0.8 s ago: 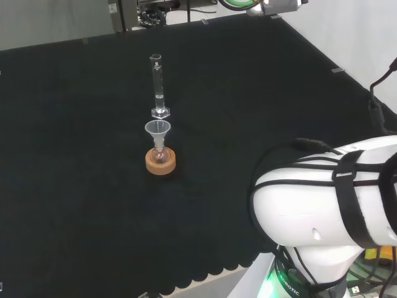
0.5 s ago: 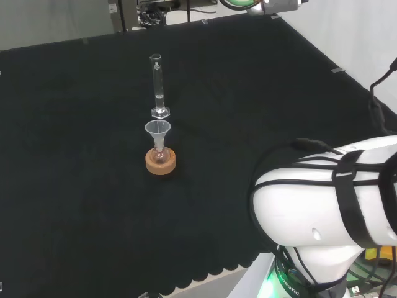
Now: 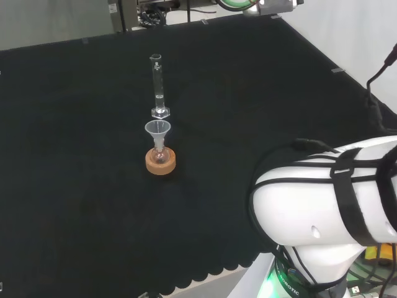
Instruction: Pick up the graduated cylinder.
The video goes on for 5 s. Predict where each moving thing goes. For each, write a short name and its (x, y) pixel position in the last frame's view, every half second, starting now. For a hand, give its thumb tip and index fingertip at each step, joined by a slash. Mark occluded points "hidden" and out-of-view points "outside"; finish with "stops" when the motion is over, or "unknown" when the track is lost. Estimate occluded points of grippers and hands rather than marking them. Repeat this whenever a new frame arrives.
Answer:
five-fingered robot hand: outside outside (189, 24)/(202, 5) (187, 35)/(199, 13) (184, 55)/(191, 29) (179, 74)/(184, 47) (174, 90)/(176, 62) (166, 91)/(168, 62) (159, 91)/(160, 63) (154, 93)/(154, 65) (153, 94)/(151, 70)

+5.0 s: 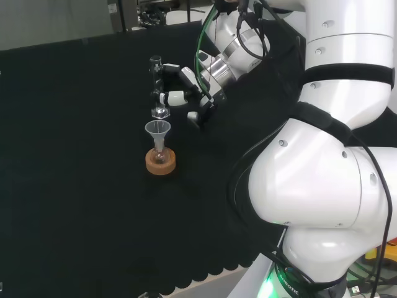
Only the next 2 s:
five-fingered robot hand: (153, 94)/(151, 70) (151, 92)/(150, 68) (151, 89)/(149, 68) (151, 88)/(149, 71) (153, 86)/(152, 78)

